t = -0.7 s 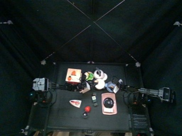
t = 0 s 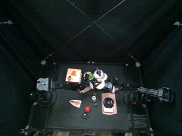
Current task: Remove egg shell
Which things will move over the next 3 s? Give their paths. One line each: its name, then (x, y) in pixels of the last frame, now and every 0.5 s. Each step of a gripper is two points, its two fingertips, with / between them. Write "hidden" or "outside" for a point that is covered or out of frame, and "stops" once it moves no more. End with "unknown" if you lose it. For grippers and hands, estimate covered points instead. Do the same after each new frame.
robot's right gripper: (103, 88)/(105, 82) (100, 86)/(102, 80) (100, 85)/(101, 81) (100, 85)/(101, 81) (100, 86)/(101, 81) (101, 86)/(102, 82) (102, 86)/(103, 82)

